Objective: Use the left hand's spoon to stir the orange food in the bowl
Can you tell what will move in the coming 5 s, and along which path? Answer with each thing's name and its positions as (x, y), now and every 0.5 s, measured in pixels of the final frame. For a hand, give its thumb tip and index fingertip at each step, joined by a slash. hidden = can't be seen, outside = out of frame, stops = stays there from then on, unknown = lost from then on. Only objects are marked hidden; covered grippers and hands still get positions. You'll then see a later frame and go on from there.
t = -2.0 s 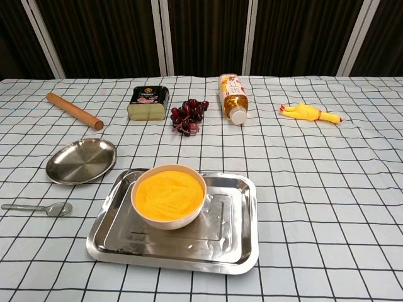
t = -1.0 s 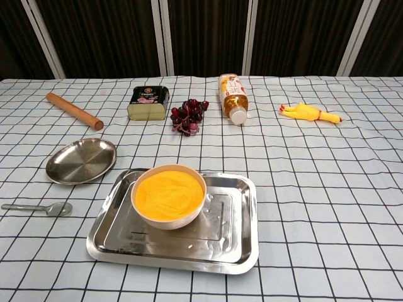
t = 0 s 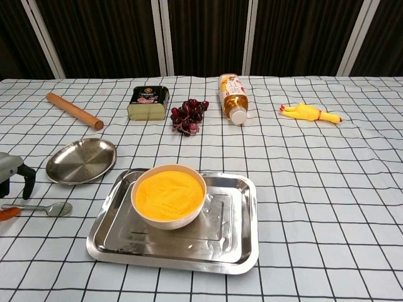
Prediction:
clear plastic spoon: (40, 208) (41, 208) (41, 208) (41, 208) (43, 193) (66, 165) (114, 165) (146, 178) (153, 182) stops
left robot hand: (20, 209)/(26, 198) (23, 211)/(27, 201) (23, 210)/(26, 202) (23, 210)/(26, 203) (25, 194)/(28, 187) (47, 164)/(51, 157) (91, 160)/(95, 153) (121, 173)/(125, 164) (126, 180)/(131, 167) (120, 175)/(127, 163) (120, 174)/(127, 165)

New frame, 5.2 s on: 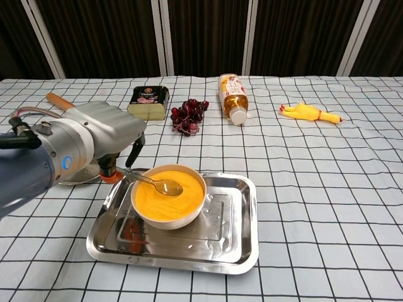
clear plastic spoon: (151, 181) (151, 181) (152, 182) (153, 182) (151, 181) (150, 166) (153, 157) (156, 154) (160, 152) (168, 164) (174, 162)
left robot hand: (122, 175)/(128, 167) (123, 177)/(127, 169) (125, 179)/(129, 171) (125, 179)/(128, 172) (124, 175)/(127, 169) (125, 155)/(129, 150) (139, 137)/(146, 134) (148, 132)/(157, 129) (156, 130)/(165, 128) (165, 143)/(174, 140) (170, 141)/(179, 137)

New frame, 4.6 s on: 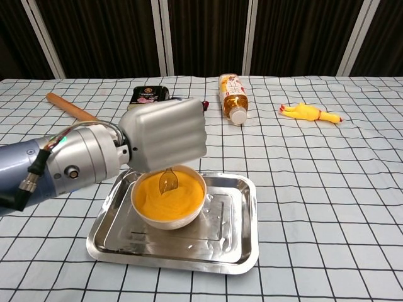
clear plastic spoon: (169, 166) (176, 161) (162, 150) (163, 159) (174, 170) (181, 165) (179, 163) (171, 160) (177, 178) (166, 169) (166, 164)
left robot hand: (166, 146)/(175, 143) (171, 140)/(180, 136) (157, 129)/(166, 126) (159, 139)/(167, 135) (173, 150)/(181, 147) (176, 143)/(184, 140) (174, 138)/(183, 135) (166, 133)/(174, 130) (171, 153)/(180, 150) (161, 145)/(170, 142) (160, 140)/(169, 137)

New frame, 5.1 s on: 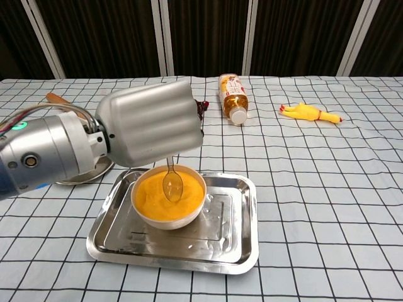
clear plastic spoon: (171, 167) (170, 178) (152, 165) (150, 154) (154, 168) (169, 172) (173, 168) (171, 160) (160, 159) (161, 158) (149, 157)
left robot hand: (164, 142)/(173, 138) (164, 155)/(173, 152) (147, 143)/(156, 140) (144, 132)/(153, 129) (150, 147)/(159, 144) (164, 149)/(173, 146) (167, 144)/(176, 141) (165, 134)/(174, 131) (155, 134)/(164, 131) (160, 136)/(168, 133) (146, 137)/(155, 134)

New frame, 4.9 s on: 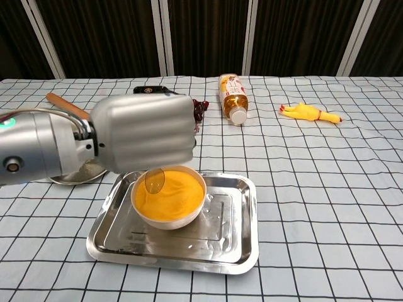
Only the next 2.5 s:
clear plastic spoon: (159, 164) (109, 128) (58, 130) (54, 141) (58, 152) (59, 156)
left robot hand: (161, 144)/(169, 142) (89, 106)/(95, 101) (35, 115)/(39, 111) (31, 137)/(35, 129) (33, 149)/(35, 135) outside

